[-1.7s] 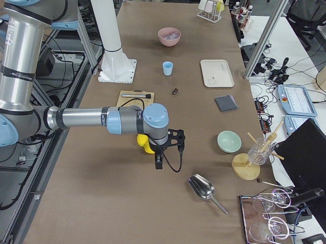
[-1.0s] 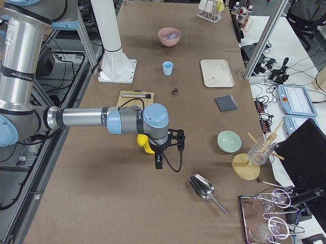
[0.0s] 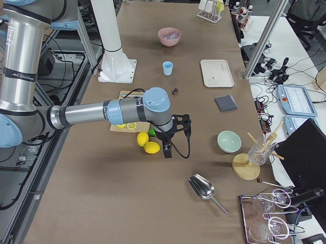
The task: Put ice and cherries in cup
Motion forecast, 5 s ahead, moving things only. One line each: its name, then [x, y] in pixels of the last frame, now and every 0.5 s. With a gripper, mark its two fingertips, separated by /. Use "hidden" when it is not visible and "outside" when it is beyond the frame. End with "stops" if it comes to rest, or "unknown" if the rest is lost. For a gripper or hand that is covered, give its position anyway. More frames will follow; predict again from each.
robot's left gripper: outside outside outside [180, 2]/[177, 3] [179, 17]/[177, 19] [178, 26]/[175, 30] [175, 30]/[173, 35] [174, 33]/[171, 38] [173, 34]/[170, 39] stops
robot's right gripper: [169, 138]/[170, 155] [170, 138]/[172, 156] [173, 136]/[174, 154] [175, 130]/[175, 148] stops

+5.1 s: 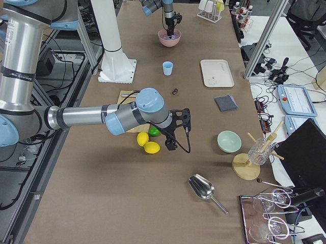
clear ice cube: [170, 37] [170, 37] [170, 37] [170, 37] [170, 37] [171, 33] [174, 31] [176, 33] [174, 41] [173, 48] [171, 54]
robot's left gripper: [173, 36]/[170, 40] [172, 37]/[171, 40] [172, 37]/[170, 40] [172, 37]/[171, 40] [172, 37]/[171, 40] [172, 36]/[171, 38] [174, 30]/[172, 32] [176, 33]/[176, 34] [176, 43]/[175, 45] [172, 54]/[171, 55] [170, 56]/[170, 57]

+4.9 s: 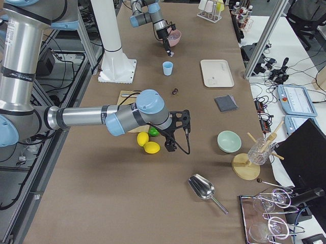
robot's left gripper: [170, 55]/[170, 57] [169, 56]/[168, 58] [167, 57]/[166, 59] [166, 57]/[165, 59] [168, 54]/[166, 57] [170, 44]/[166, 49] [172, 35]/[168, 40] [169, 32]/[165, 36] [168, 33]/[165, 36] [167, 35]/[164, 37] [165, 38]/[162, 40]

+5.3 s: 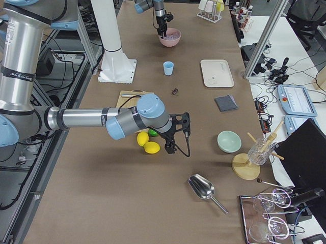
clear ice cube: [165, 38] [165, 38] [165, 38] [167, 40] [169, 41] [171, 51] [172, 58] [172, 59] hidden hidden hidden
robot's left gripper: [165, 38]/[162, 41] [165, 39]/[163, 41] [165, 39]/[163, 40] [165, 37]/[164, 38] [168, 41]/[167, 42] [170, 53]/[169, 54] [171, 59]/[171, 60] [171, 58]/[170, 59] [172, 54]/[170, 56] [175, 36]/[171, 41] [182, 15]/[178, 20]
robot's right gripper: [174, 132]/[175, 150] [174, 132]/[175, 149] [174, 132]/[175, 149] [174, 132]/[175, 149] [174, 131]/[175, 149] [173, 132]/[174, 150] [173, 135]/[173, 152] [173, 135]/[173, 153] [173, 134]/[173, 152] [177, 130]/[176, 148] [183, 120]/[182, 136]

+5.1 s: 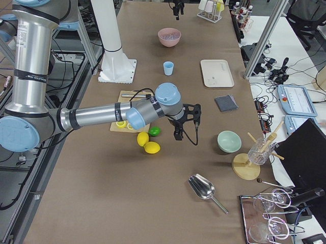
robot's left gripper: [182, 12]/[178, 16] outside/[176, 4] outside outside stops
robot's right gripper: [184, 117]/[183, 133] [190, 103]/[189, 116] [183, 90]/[182, 101] [177, 83]/[175, 92] [178, 83]/[176, 92] [181, 87]/[178, 94] [180, 90]/[178, 96] [180, 91]/[178, 96] stops

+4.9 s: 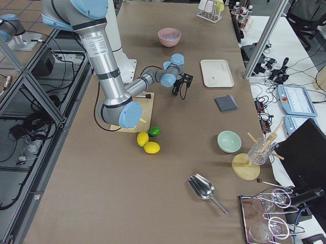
dark red cherries: [175, 91] [174, 89] [174, 86] [173, 73] [172, 65] [170, 62] hidden hidden hidden hidden hidden
robot's right gripper: [178, 91]/[176, 96] [177, 93]/[176, 94] [176, 89]/[176, 89] [176, 75]/[176, 76] [172, 65]/[172, 65] [172, 62]/[172, 62] [173, 59]/[169, 64] [177, 60]/[172, 67] [191, 74]/[190, 84] [192, 105]/[195, 118] [173, 144]/[176, 162]

